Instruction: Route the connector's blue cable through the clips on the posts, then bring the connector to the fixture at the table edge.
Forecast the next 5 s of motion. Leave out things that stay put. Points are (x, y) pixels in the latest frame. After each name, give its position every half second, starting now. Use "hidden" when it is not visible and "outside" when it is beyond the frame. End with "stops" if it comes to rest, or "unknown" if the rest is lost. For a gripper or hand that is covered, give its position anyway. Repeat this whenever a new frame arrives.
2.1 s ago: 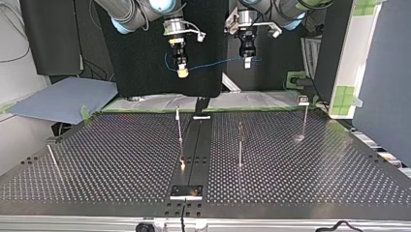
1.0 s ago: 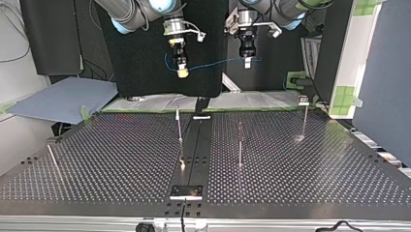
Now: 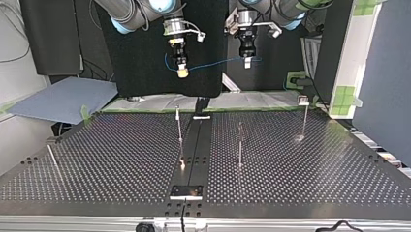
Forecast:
blue cable: (211, 65) (211, 65) (211, 65) (211, 65) (211, 65) (211, 65) (211, 65) (209, 64) (208, 61) (209, 65) (209, 77)
robot's left gripper: (248, 67) (248, 67) (248, 67) (248, 67) (248, 67) (248, 67) (247, 67) (246, 66) (247, 63) (248, 74) (253, 89)
robot's right gripper: (184, 73) (184, 73) (184, 73) (184, 73) (184, 73) (184, 73) (184, 74) (179, 72) (179, 70) (185, 80) (178, 94)

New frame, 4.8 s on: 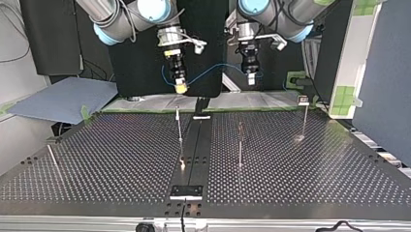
blue cable: (211, 71) (208, 85) (206, 98) (210, 107) (211, 113) (211, 116) (211, 118) (211, 117) (211, 116) (212, 117) (211, 120)
robot's left gripper: (252, 84) (254, 96) (255, 107) (266, 118) (266, 126) (263, 130) (259, 132) (260, 140) (259, 134) (262, 132) (261, 136)
robot's right gripper: (182, 89) (174, 99) (170, 107) (173, 114) (173, 120) (174, 121) (173, 123) (170, 125) (174, 123) (177, 123) (174, 126)

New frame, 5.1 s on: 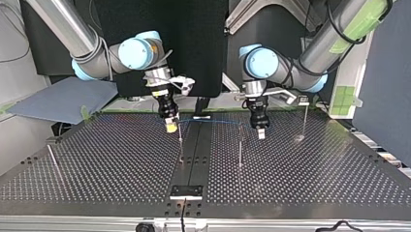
robot's left gripper: (262, 138) (263, 142) (264, 144) (262, 146) (268, 140) (257, 130) (250, 122) (257, 117) (251, 113) (248, 113) (247, 113)

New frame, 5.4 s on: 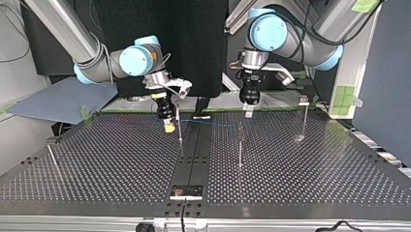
robot's left gripper: (247, 113) (244, 111) (231, 111) (217, 114) (219, 123) (220, 130) (221, 133) (230, 132) (222, 134) (224, 133) (222, 123)

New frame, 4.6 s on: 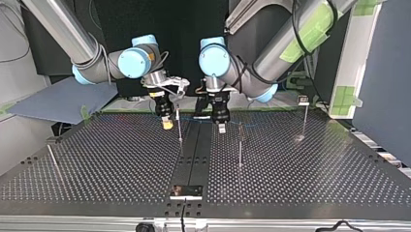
blue cable: (207, 119) (207, 115) (206, 108) (205, 103) (204, 101) (204, 100) (204, 100) (202, 99) (200, 99) stops
robot's left gripper: (223, 132) (222, 121) (216, 113) (214, 109) (210, 103) (208, 102) (206, 102) (205, 101) (202, 100) (199, 99) (196, 99)
robot's right gripper: (169, 123) (169, 119) (169, 114) (168, 107) (164, 104) (158, 104) (160, 101) (156, 101) (152, 102) stops

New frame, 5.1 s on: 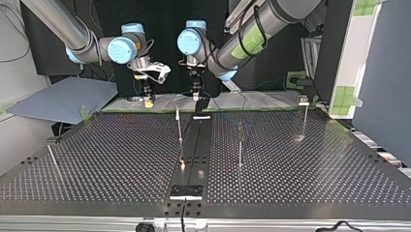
blue cable: (197, 99) (196, 101) (195, 103) (195, 105) (194, 108) (193, 109) (193, 111) (192, 112) (190, 114) stops
robot's left gripper: (196, 100) (195, 103) (196, 105) (197, 105) (198, 111) (197, 112) (198, 114) (200, 115) (201, 119) (201, 122) (199, 119)
robot's right gripper: (150, 102) (148, 103) (147, 104) (146, 104) (143, 105) (138, 106) (140, 108) (134, 112) (132, 113) stops

